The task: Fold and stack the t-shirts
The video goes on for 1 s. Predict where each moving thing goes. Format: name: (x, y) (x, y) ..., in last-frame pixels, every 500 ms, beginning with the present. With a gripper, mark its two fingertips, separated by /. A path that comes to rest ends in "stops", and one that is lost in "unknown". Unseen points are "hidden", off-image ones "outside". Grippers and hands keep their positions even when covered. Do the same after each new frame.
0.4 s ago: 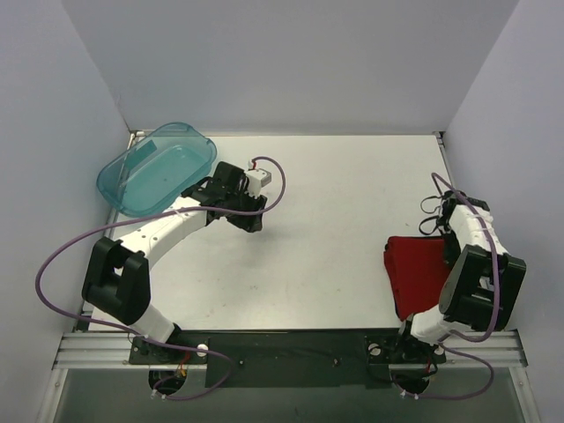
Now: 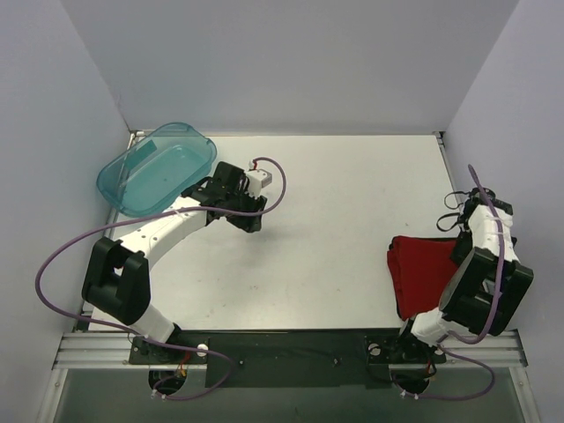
robot's left gripper: (250, 221)/(261, 228) (235, 216)/(246, 226) (204, 223)/(227, 232)
robot's right gripper: (467, 272)/(495, 281) (442, 257)/(452, 263) (413, 203)/(446, 217)

